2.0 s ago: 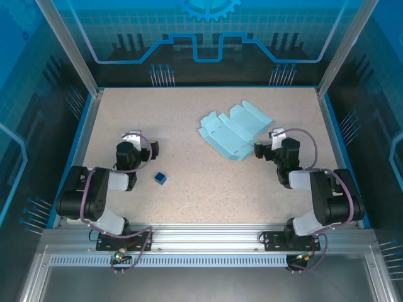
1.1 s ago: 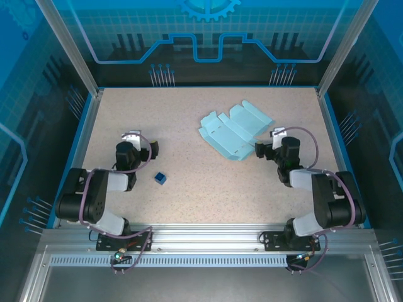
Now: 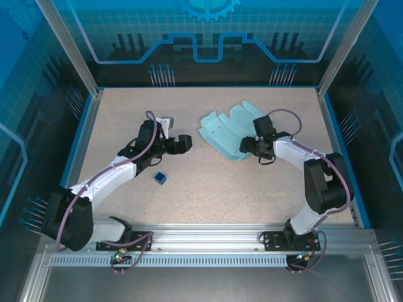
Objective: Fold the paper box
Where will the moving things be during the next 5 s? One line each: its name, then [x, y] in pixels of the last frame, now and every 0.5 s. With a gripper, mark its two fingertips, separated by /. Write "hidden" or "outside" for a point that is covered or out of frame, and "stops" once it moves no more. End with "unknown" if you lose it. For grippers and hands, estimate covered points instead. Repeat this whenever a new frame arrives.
light blue paper box: [235, 130] [233, 129] [223, 140] [212, 144] [210, 145] [209, 146] [209, 144] [203, 142] [209, 139] [213, 137] [213, 138]
robot's left gripper: [171, 140]/[190, 140] [170, 140]/[188, 140] [179, 141]/[196, 142] [204, 112]/[214, 127] [212, 105]/[212, 128] [208, 117]/[205, 133] [206, 122]/[205, 126] [200, 121]/[200, 122] [191, 125]/[191, 125] [194, 124]/[194, 124] [193, 123]/[194, 123]
robot's right gripper: [245, 148]/[261, 152] [246, 149]/[251, 151] [252, 144]/[252, 144] [242, 134]/[242, 134] [237, 134]/[237, 134] [237, 134]/[237, 134] [237, 132]/[238, 132] [245, 122]/[257, 113] [243, 133]/[253, 127] [244, 128]/[250, 123] [249, 124]/[249, 124]

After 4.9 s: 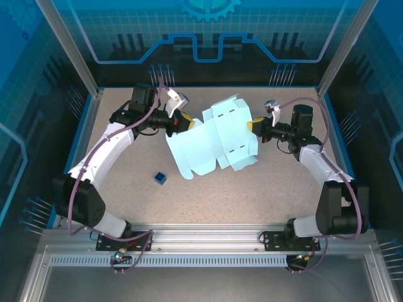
light blue paper box: [213, 137] [213, 144] [213, 150] [213, 156] [212, 156] [212, 159] [211, 162] [210, 163] [214, 161] [222, 159] [222, 159]
robot's left gripper: [193, 123]/[194, 123] [193, 126]/[198, 132] [203, 125]/[208, 135] [207, 130]/[208, 132] [206, 130]/[207, 130] [205, 133]/[206, 133] [204, 139]/[205, 139] [203, 139]/[203, 139] [196, 136]/[201, 136] [200, 140]/[209, 143] [225, 163]/[228, 165]
robot's right gripper: [248, 123]/[249, 123] [246, 136]/[246, 136] [242, 140]/[242, 139] [241, 139]/[241, 139] [239, 137]/[239, 136] [236, 139]/[236, 139] [234, 144]/[234, 144] [233, 143]/[233, 143] [234, 143]/[234, 143] [245, 139]/[245, 139] [246, 142]/[246, 141]

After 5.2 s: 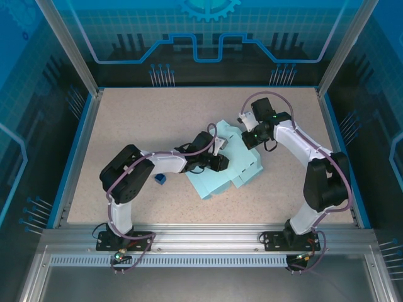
robot's left gripper: [225, 163]/[228, 164] [225, 164]/[226, 165] [225, 164]/[226, 164] [225, 163]/[225, 164] [222, 161]/[223, 161] [208, 153]/[214, 154] [202, 145]/[210, 148] [207, 143]/[215, 149] [205, 139]/[214, 146] [208, 141]/[215, 147] [211, 145]/[217, 150]
robot's right gripper: [246, 141]/[246, 141] [245, 142]/[245, 142] [236, 144]/[237, 144] [228, 147]/[228, 147] [236, 142]/[236, 142] [236, 139]/[236, 139] [239, 137]/[239, 137] stops

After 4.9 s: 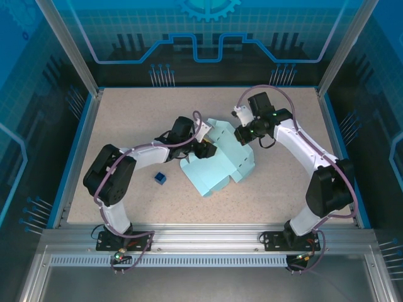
robot's left gripper: [210, 145]/[216, 149] [218, 154]/[224, 159] [205, 140]/[213, 147] [204, 139]/[212, 145] [210, 146]/[216, 151] [214, 151]/[220, 156] [214, 144]/[220, 150] [217, 124]/[223, 130] [223, 127]/[227, 131] [226, 129]/[230, 134] [210, 127]/[215, 132]

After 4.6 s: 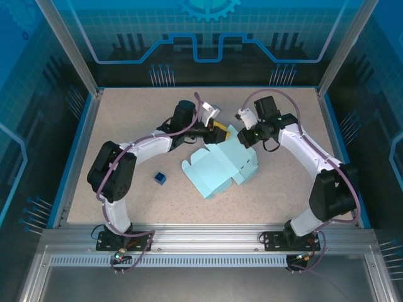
light blue paper box: [220, 159] [225, 161] [229, 163] [231, 164] [231, 164] [231, 164] [232, 167] [234, 165] [235, 161] stops
robot's left gripper: [225, 130]/[230, 134] [205, 125]/[211, 130] [186, 129]/[194, 132] [190, 135]/[198, 137] [195, 135]/[201, 137] [201, 144]/[207, 146] [204, 144]/[208, 147] [207, 143]/[211, 146] [207, 138]/[210, 140] [206, 136]/[210, 139] [214, 139]/[217, 142]

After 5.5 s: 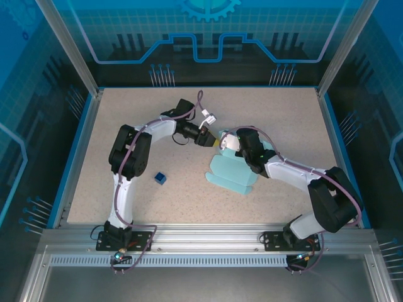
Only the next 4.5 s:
light blue paper box: [238, 162] [238, 161] [238, 161] [238, 162] [238, 164] [237, 164] [230, 157] [227, 155] stops
robot's left gripper: [217, 141]/[219, 144] [217, 138]/[219, 141] [215, 137]/[218, 140] [220, 137]/[223, 141] [220, 140]/[222, 143] [217, 140]/[219, 144] [207, 136]/[211, 139] [206, 131]/[211, 137] [210, 128]/[213, 132] [208, 132]/[212, 137]
robot's right gripper: [242, 135]/[242, 135] [243, 135]/[243, 135] [242, 135]/[243, 135] [242, 136]/[243, 136] [243, 137]/[243, 137] [241, 137]/[241, 137] [234, 130]/[234, 130] stops

